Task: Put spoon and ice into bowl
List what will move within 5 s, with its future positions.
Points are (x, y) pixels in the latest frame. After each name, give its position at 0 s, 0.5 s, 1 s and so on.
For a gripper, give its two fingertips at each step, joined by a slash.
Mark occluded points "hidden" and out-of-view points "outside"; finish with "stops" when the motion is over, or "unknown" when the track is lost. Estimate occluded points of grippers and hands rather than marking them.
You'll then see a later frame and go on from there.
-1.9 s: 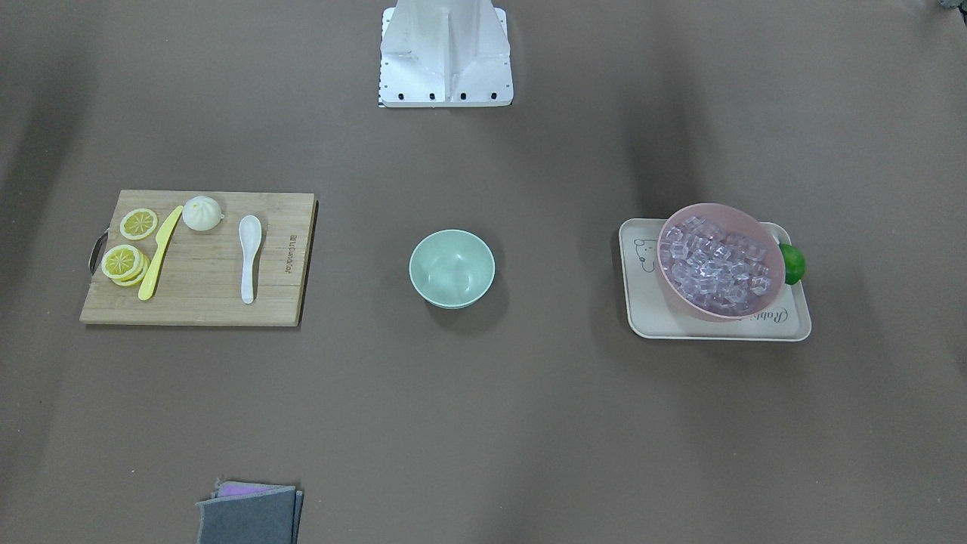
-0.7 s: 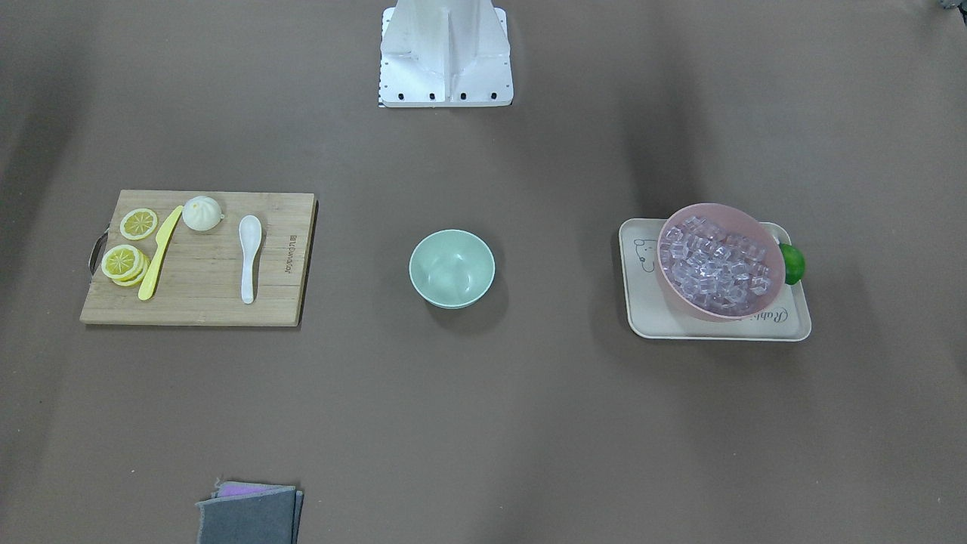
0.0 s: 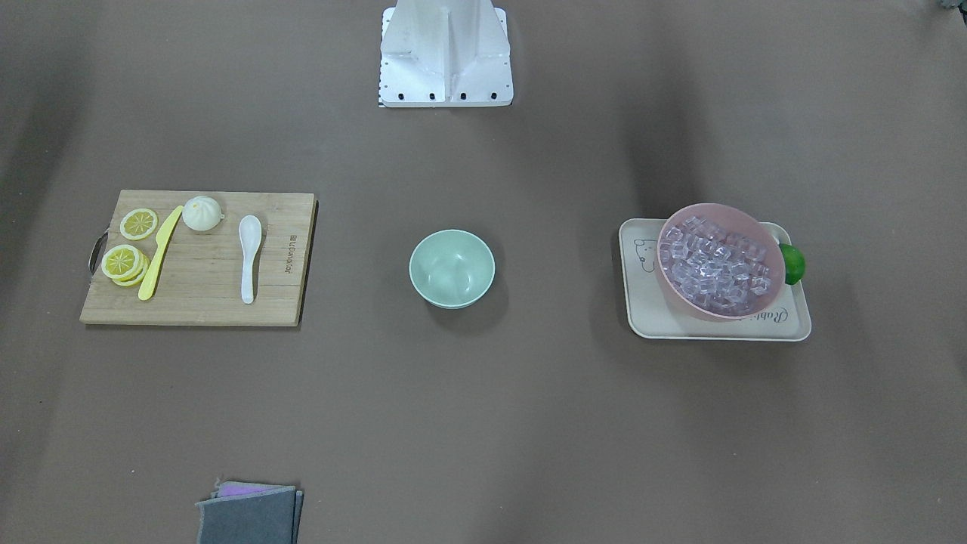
white spoon: (249, 257) (249, 257) (249, 257) (249, 257) (249, 257) (249, 257) (253, 258) (260, 259) (288, 260) (356, 261) (424, 262)
robot's left gripper: outside outside outside outside outside/(928, 152) (935, 185)/(883, 170) (923, 186)/(873, 171) (922, 186)/(872, 172) (896, 194)/(846, 183) (844, 221)/(790, 213) (828, 228)/(773, 220)
robot's right gripper: outside outside outside outside (124, 228)/(71, 234) (236, 247)/(197, 254) (262, 267)/(232, 272) (265, 271)/(243, 275) (290, 271)/(287, 272) (390, 258)/(386, 258) (447, 276)/(444, 275)

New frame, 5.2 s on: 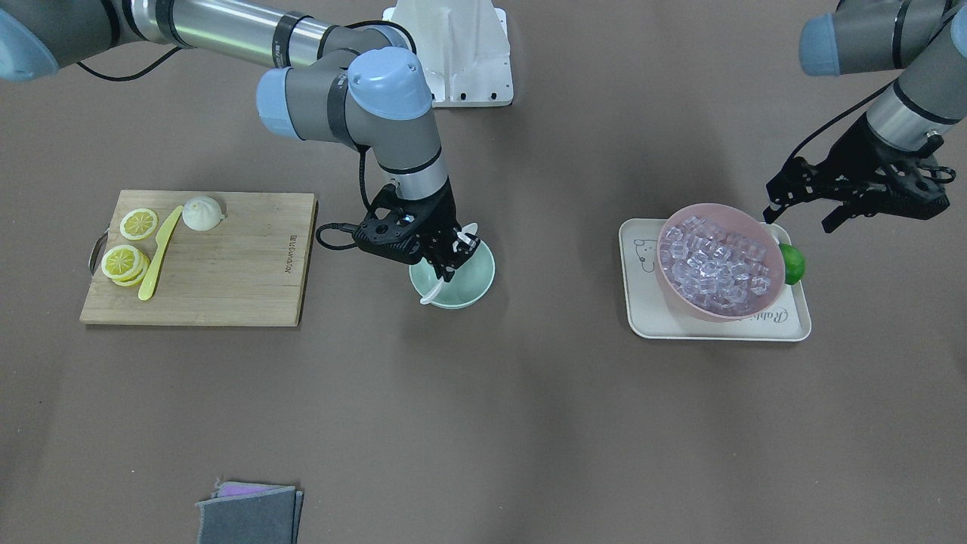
white spoon: (450, 263) (447, 276) (444, 289) stops
robot's left gripper: (822, 229)/(766, 221) (783, 241)/(729, 232) (781, 246)/(727, 234) (786, 260)/(735, 231) (790, 253)/(743, 218) (772, 271)/(733, 231) (754, 294)/(724, 252) (757, 292)/(732, 253) (754, 287)/(733, 254) (744, 283)/(732, 262) (741, 280)/(732, 266)
robot's right gripper: (449, 280)/(446, 279) (448, 285)/(443, 284) (463, 283)/(420, 272) (429, 273)/(376, 264) (354, 266)/(296, 265) (224, 256)/(166, 256) (124, 264)/(65, 259) (48, 267)/outside (24, 262)/outside stops

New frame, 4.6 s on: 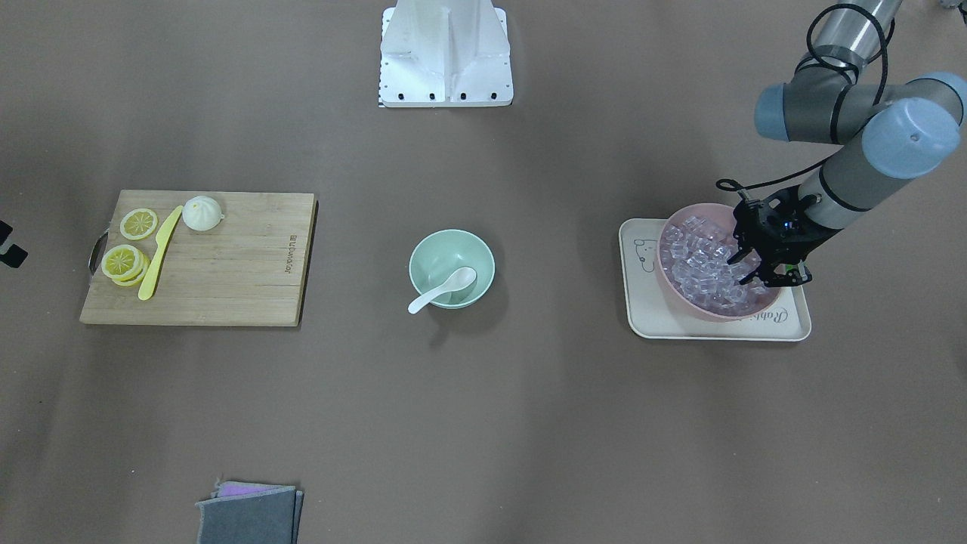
clear ice cube: (739, 272) (725, 266) (656, 256) (555, 243) (470, 236) (461, 255) (453, 273) (446, 289) stops
robot's left gripper: (744, 283)/(732, 263) (736, 280)/(727, 266) (685, 256)/(674, 241) (555, 229)/(542, 215) (471, 245)/(459, 233) (489, 254)/(455, 221) (616, 248)/(567, 218) (759, 252)/(701, 230) (894, 233)/(832, 216) outside/(948, 177) outside
robot's right gripper: (17, 262)/outside (16, 261)/outside (8, 258)/outside outside outside outside outside outside outside outside outside

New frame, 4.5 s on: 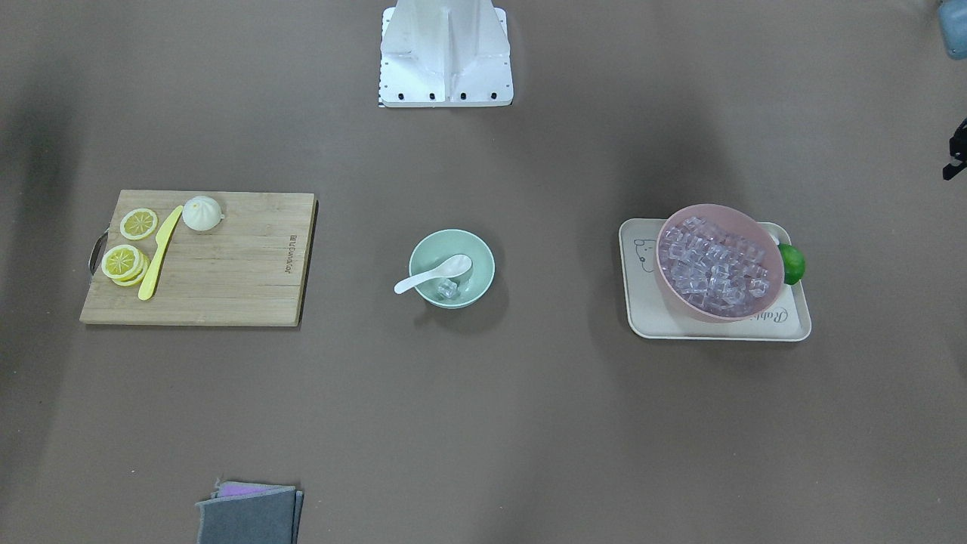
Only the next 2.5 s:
robot's left gripper: outside/(949, 176) outside stops

